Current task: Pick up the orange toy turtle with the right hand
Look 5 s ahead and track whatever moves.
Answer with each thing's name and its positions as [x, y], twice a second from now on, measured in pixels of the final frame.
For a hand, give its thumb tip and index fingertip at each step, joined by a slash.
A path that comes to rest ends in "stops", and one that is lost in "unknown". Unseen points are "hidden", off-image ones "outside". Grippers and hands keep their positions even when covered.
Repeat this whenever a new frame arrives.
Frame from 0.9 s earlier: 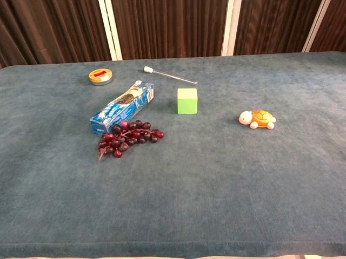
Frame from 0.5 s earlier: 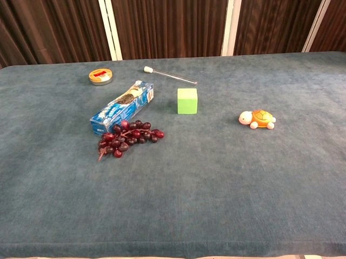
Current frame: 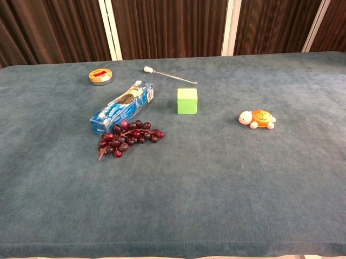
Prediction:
orange toy turtle: [258, 119] [258, 119] [258, 119] [258, 119] [259, 119] [262, 116] [265, 117] [273, 106] [280, 119] [281, 119] [282, 114]
right robot hand: outside [345, 87]/[339, 65] [315, 104]/[309, 83] [285, 119]/[280, 99] [267, 125]/[265, 108] [264, 121]/[270, 108] [268, 122]/[273, 109] [281, 129]/[272, 84] [282, 126]/[274, 94] [282, 131]/[279, 109] [281, 120]/[286, 107]

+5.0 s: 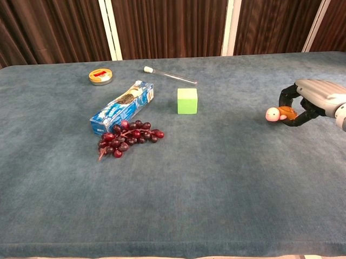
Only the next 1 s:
orange toy turtle: [282, 114] [281, 113] [274, 109]
right robot hand: [281, 120]/[286, 107] [282, 120]/[278, 106] [290, 127]/[280, 95]

